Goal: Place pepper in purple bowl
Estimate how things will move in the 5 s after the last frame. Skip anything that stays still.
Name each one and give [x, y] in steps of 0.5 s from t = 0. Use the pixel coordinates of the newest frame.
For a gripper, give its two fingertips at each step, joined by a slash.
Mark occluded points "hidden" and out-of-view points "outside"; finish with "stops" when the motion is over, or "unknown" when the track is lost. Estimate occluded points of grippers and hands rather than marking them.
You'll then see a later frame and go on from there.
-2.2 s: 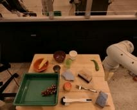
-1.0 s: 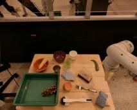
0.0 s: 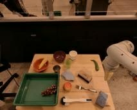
robot's right gripper: [106, 80]/[102, 64] [100, 74]/[103, 61] [98, 71]/[102, 60] [95, 66]/[102, 59] [95, 65]/[103, 59] [95, 65]/[105, 60] [94, 66]/[104, 62] [92, 67]/[102, 64] [92, 68]/[103, 65] [91, 68]/[102, 65] [91, 67]/[101, 65]

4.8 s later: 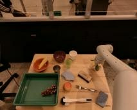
green chili pepper: [96, 65] [96, 65] [95, 65] [95, 64] [94, 61] [90, 58] [86, 56] [86, 56] [82, 54] [77, 52] [74, 51]
robot's right gripper: [90, 68]/[101, 65] [92, 68]/[100, 66] [96, 67]/[98, 66] [97, 66]/[97, 65] [95, 63]/[96, 63] [92, 60]/[93, 59] [87, 57]/[88, 57] [87, 57]/[88, 57] [83, 55]/[84, 54] [80, 53]/[80, 52] [76, 52]/[76, 51]

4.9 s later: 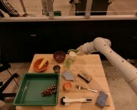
green chili pepper: [74, 51] [72, 50] [69, 50] [69, 50] [64, 50] [60, 50] [58, 51] [56, 52] [55, 53] [56, 53] [57, 53]
robot's right gripper: [77, 52]/[77, 51] [73, 51]/[73, 50] [71, 51]/[71, 50] [71, 51]/[71, 50] [66, 50]/[66, 49] [62, 50]/[62, 49] [59, 52]/[59, 51] [58, 52]/[58, 52] [56, 53]/[56, 52] [57, 53]/[57, 52] [58, 54]/[58, 53]

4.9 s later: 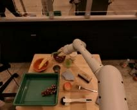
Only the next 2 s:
robot's right gripper: [58, 54]/[58, 53] [58, 54]/[58, 53] [58, 54]/[58, 53] [58, 56]/[58, 51] [59, 59]/[58, 48]

